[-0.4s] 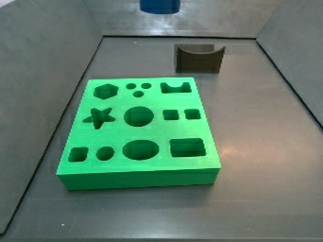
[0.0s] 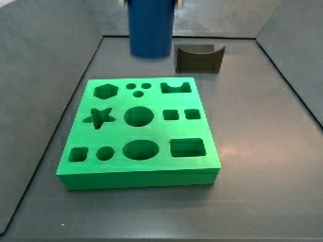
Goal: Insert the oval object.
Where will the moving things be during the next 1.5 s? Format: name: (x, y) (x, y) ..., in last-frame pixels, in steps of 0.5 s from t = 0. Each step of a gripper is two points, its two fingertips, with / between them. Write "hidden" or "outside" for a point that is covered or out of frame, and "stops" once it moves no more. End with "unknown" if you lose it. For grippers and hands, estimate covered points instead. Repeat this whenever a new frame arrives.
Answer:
blue oval peg: (150, 21) (127, 77) (133, 103) (138, 124)
robot gripper: (124, 4)/(179, 5) (98, 77)/(152, 77) (106, 103)/(157, 105) (113, 123)/(161, 127)

